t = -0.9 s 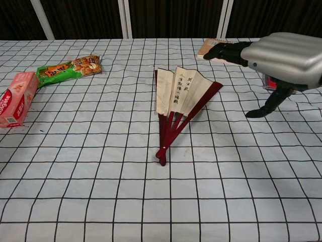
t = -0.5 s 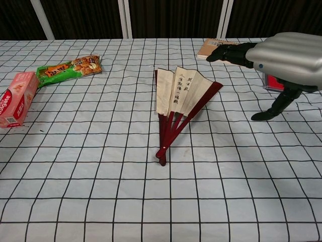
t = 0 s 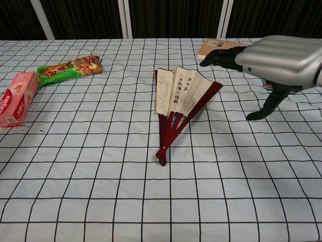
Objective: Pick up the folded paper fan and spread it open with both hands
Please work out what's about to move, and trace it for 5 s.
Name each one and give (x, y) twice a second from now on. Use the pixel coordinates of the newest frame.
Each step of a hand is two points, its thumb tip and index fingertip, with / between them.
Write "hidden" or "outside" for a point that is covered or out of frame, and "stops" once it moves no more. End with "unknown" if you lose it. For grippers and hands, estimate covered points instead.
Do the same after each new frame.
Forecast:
paper folding fan with dark red ribs: (180, 103) (180, 103) (180, 103) (181, 103) (184, 110) (179, 106) (172, 92) (151, 72) (131, 51) (121, 38) (118, 35)
left robot hand: outside outside outside outside outside outside outside (5, 74)/(0, 25) (19, 68)/(17, 16) (41, 65)/(47, 18) (71, 69)/(75, 38)
right robot hand: (247, 118)/(201, 65) (224, 126)/(191, 93) (201, 133)/(178, 116) (200, 135)/(183, 121) (195, 133)/(189, 128) (186, 121)/(182, 117) (172, 96)/(168, 93) (149, 63)/(146, 61) (129, 24)/(125, 21) outside outside

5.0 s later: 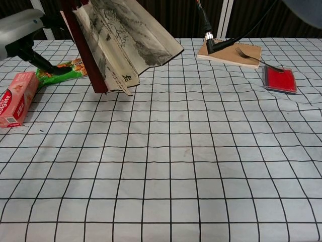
paper folding fan with dark red ribs: (118, 35) (113, 36) (113, 33) (109, 37) (106, 34) (134, 26) (159, 24) (179, 28) (194, 35) (182, 78) (167, 111)
left robot hand: (71, 69)/(75, 38) (85, 83)/(84, 54) (78, 87)/(80, 62) (99, 96)/(92, 77) (92, 81)/(86, 72) (58, 45)/(50, 36) (50, 28)/(40, 20) (58, 22)/(48, 17) (65, 25)/(57, 17) (63, 57)/(67, 46) outside
right robot hand: outside outside outside outside outside outside outside outside (282, 13)/(278, 5) (299, 53)/(300, 37) outside

